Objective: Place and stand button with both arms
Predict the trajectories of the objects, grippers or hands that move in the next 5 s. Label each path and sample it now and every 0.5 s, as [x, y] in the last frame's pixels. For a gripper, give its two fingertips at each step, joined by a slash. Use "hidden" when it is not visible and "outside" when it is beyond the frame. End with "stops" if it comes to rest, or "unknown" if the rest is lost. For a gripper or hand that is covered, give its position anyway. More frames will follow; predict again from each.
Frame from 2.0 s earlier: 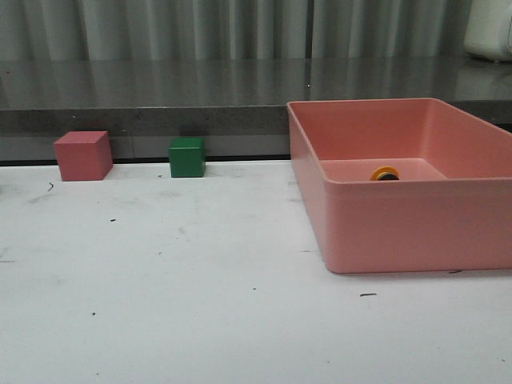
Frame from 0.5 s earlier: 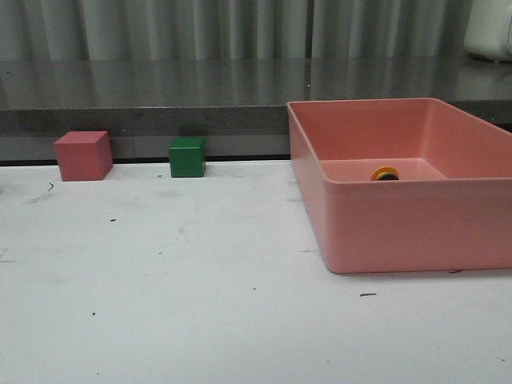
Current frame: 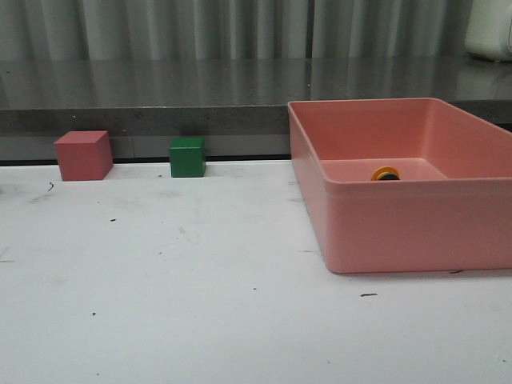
yellow-capped push button: [392, 190] [392, 190] [392, 190] [392, 190] [392, 190] [392, 190] [392, 190] [396, 183] [400, 176] [367, 176] [276, 187]
robot's right gripper: outside outside outside outside [483, 60]/outside [403, 153]/[462, 151] [379, 192]/[432, 192] [372, 204]/[421, 204] [383, 206]/[413, 206] [370, 148]/[402, 148] [228, 150]/[265, 148]

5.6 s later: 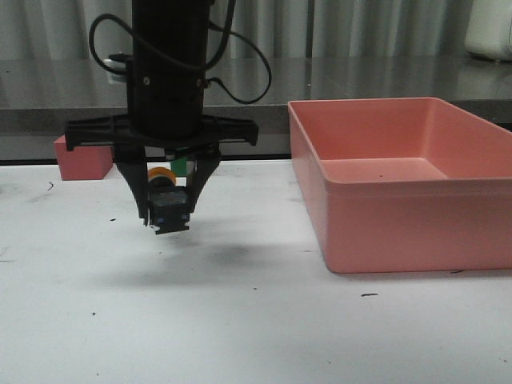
yellow-capped push button: [166, 201] [161, 232] stops
robot's left gripper: outside outside outside outside outside outside outside outside outside outside [4, 71]/[80, 59]
robot's right gripper: [146, 214]/[184, 212] [141, 243]/[176, 247] [133, 241]/[180, 246] [140, 138]/[191, 130] outside outside outside outside stops

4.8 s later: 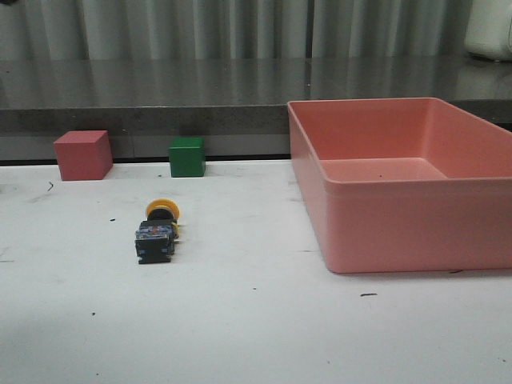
yellow-capped push button: [158, 232] [158, 232] [158, 232] [158, 232] [158, 232] [152, 233] [139, 171] [79, 75] [33, 30] [17, 35] [0, 70]
robot's left gripper: outside/[3, 13] [76, 128]/[148, 122] [121, 178]/[188, 174] [135, 201]/[195, 200] [131, 234]/[186, 232] [147, 245]/[176, 244] [145, 195]/[170, 194] [87, 76]/[116, 76] [36, 12]/[65, 10] [15, 30]/[43, 28] outside

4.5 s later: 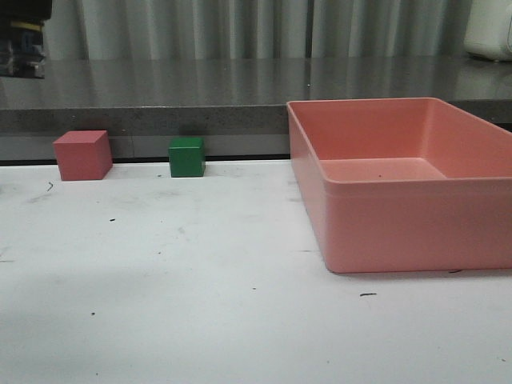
yellow-capped push button: [18, 34] [0, 67] [16, 148] [33, 169] [51, 189] [55, 195] [52, 208] [49, 217] [46, 222] stops
robot's left gripper: [18, 26]/[45, 23] outside [21, 153]/[45, 152] [48, 167]/[71, 166] [63, 196]/[85, 198] [63, 198]/[85, 199] [63, 204]/[85, 204] [59, 222]/[82, 223] [41, 234]/[82, 236] outside/[14, 198] outside

